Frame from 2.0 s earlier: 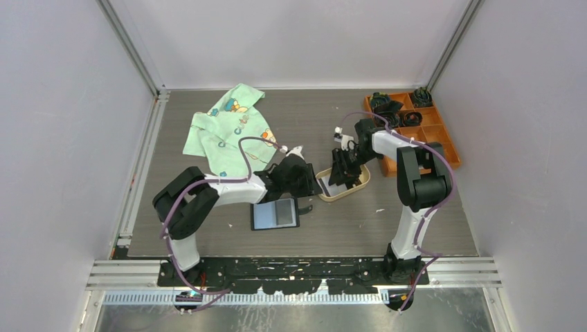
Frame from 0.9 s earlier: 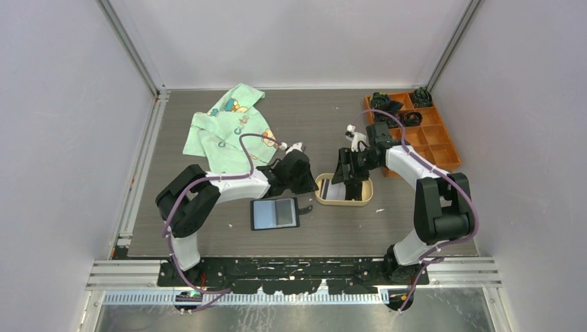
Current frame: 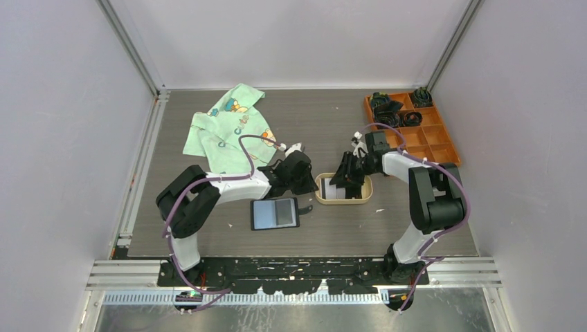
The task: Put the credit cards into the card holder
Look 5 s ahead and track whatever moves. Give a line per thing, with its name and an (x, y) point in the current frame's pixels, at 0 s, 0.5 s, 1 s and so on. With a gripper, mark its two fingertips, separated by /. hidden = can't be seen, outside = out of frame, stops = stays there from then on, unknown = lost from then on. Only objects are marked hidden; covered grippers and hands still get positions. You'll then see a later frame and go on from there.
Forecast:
robot's left gripper: (316, 189)/(318, 189) (315, 190)/(317, 189) (315, 190)/(317, 189) (315, 190)/(317, 189) (315, 191)/(320, 190) (306, 184)/(313, 183) (294, 191)/(301, 191) (286, 194)/(293, 195) stops

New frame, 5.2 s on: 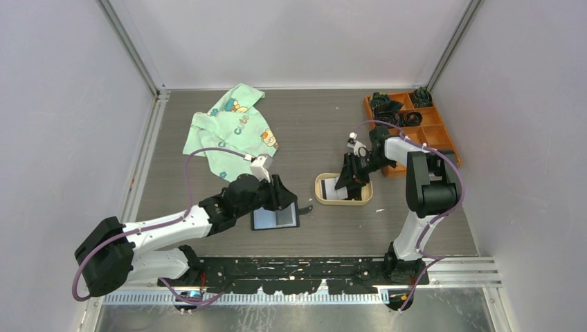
orange credit card: hidden hidden hidden hidden hidden hidden (353, 186) (353, 178) (345, 166) (328, 169) (312, 175)
robot's left gripper: (289, 195)/(296, 196) (288, 196)/(295, 197) (288, 196)/(295, 196) (287, 196)/(295, 196) (287, 195)/(295, 196) (287, 195)/(294, 196) (287, 194)/(294, 195) (280, 194)/(293, 197) (280, 191)/(290, 197) (290, 189)/(298, 185) (302, 175)/(304, 171)
robot's right gripper: (336, 188)/(340, 190) (339, 185)/(342, 187) (344, 184)/(347, 186) (345, 184)/(347, 186) (347, 184)/(349, 186) (349, 184)/(350, 185) (352, 184)/(352, 184) (363, 178)/(363, 178) (352, 164)/(352, 164) (333, 160)/(333, 160) (319, 172)/(319, 172)

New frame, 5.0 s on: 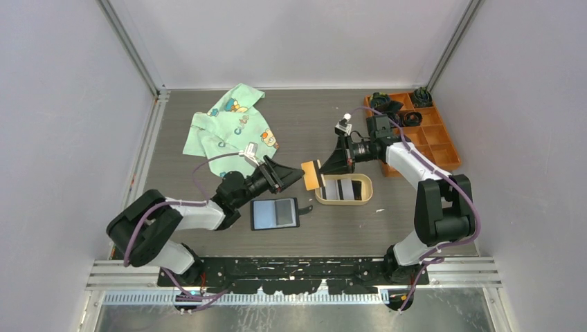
orange credit card: (312, 175) (310, 180) (281, 206) (265, 216) (266, 214) stops
robot's left gripper: (301, 175)/(304, 171) (306, 171)/(306, 171) (278, 197)/(278, 197) (264, 208)/(264, 208) (264, 203)/(265, 203) (263, 201)/(264, 201) (264, 200)/(265, 200) (263, 199)/(264, 199) (264, 201)/(265, 201) stops
robot's right gripper: (319, 172)/(319, 172) (319, 175)/(320, 176) (322, 207)/(323, 198) (301, 215)/(300, 205) (302, 212)/(301, 202) (303, 213)/(302, 204) stops

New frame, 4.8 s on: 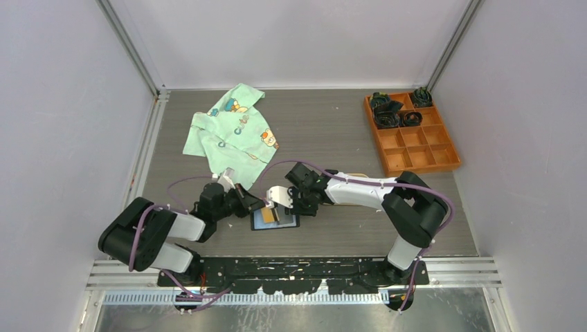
orange credit card: (270, 215) (271, 216) (271, 216) (273, 216) (274, 216) (276, 216) (278, 216) hidden hidden (284, 213) (285, 213)
robot's right gripper: (303, 214)/(302, 207) (303, 214)/(302, 207) (303, 214)/(302, 207) (303, 214)/(302, 207) (302, 215)/(302, 206) (299, 213)/(299, 203) (272, 216)/(272, 215) (266, 221)/(266, 220) (269, 216)/(269, 215) (277, 209)/(277, 208) (290, 204)/(289, 199)

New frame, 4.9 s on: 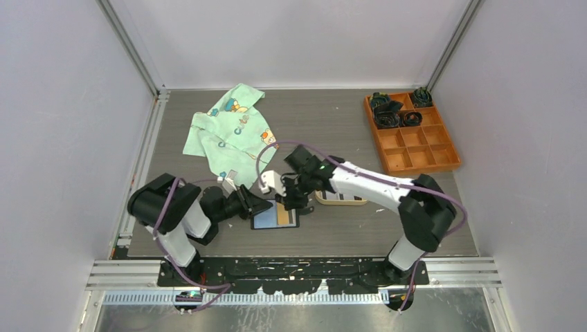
orange credit card: (285, 213) (285, 212) (285, 212) (285, 212) (291, 211) (299, 210) stops
black card holder with blue sleeves: (275, 214) (275, 214) (275, 214) (275, 214) (281, 213) (290, 211) stops
robot's left gripper: (270, 205)/(272, 203) (251, 181)/(260, 182) (252, 209)/(261, 208) (239, 223)/(252, 218) (251, 219)/(260, 218) (268, 216)/(277, 216) (264, 198)/(281, 201) (281, 195)/(293, 202) (303, 155)/(317, 161) (311, 147)/(323, 152) (312, 160)/(323, 165)
robot's right gripper: (286, 208)/(286, 205) (321, 198)/(322, 172) (331, 209)/(332, 182) (337, 213)/(337, 188) (339, 210)/(340, 185) (343, 205)/(346, 184) (340, 201)/(343, 188) (339, 190)/(341, 185) (335, 173)/(351, 163) (343, 173)/(355, 175) (342, 175)/(355, 178)

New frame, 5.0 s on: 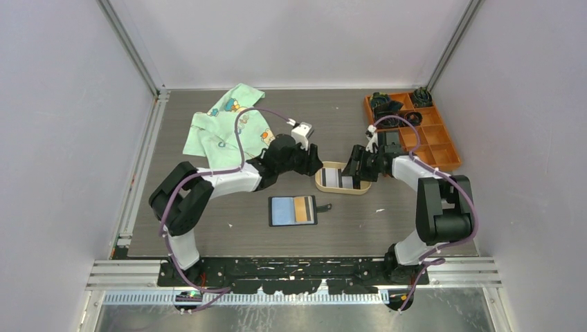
beige oval tray of cards: (344, 178) (336, 178) (329, 179) (329, 179) (329, 179) (331, 179) (335, 179) stops
robot's left gripper: (312, 160)/(323, 165) (313, 168)/(321, 172) (313, 169)/(321, 174) (313, 170)/(321, 174) (313, 170)/(321, 174) (308, 167)/(318, 173) (307, 168)/(314, 172) (310, 170)/(315, 173) stops
robot's right gripper: (342, 174)/(355, 178) (335, 173)/(344, 177) (328, 168)/(333, 172) (328, 169)/(331, 171) (329, 175)/(338, 176) (335, 178)/(348, 177) (332, 179)/(352, 177) (334, 178)/(355, 177) (330, 176)/(347, 178) (331, 172)/(341, 176) (332, 176)/(347, 178)

